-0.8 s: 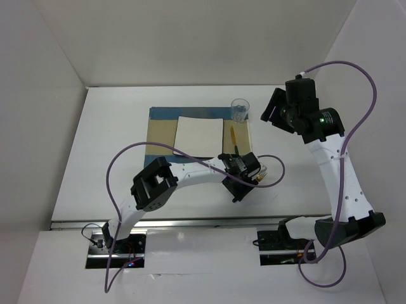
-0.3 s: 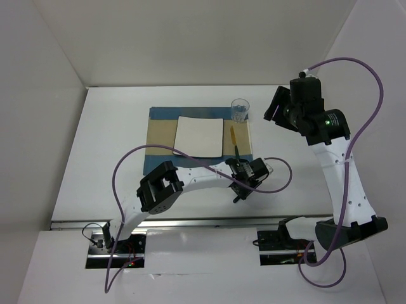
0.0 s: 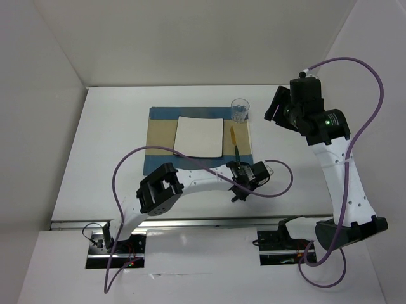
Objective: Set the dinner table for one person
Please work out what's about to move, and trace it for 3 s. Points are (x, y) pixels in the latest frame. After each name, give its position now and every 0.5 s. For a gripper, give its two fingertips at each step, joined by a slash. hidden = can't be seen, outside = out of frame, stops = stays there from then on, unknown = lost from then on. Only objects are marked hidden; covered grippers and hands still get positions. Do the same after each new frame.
gold fork with dark handle: (247, 187) (226, 181) (205, 175) (176, 140) (166, 132) (166, 137) (166, 141)
robot's left gripper: (239, 193)/(241, 196) (218, 201)/(220, 203) (202, 185)/(204, 187) (169, 143)/(172, 143) (164, 145)/(167, 144) (165, 147)/(167, 147) (157, 148)/(170, 146)

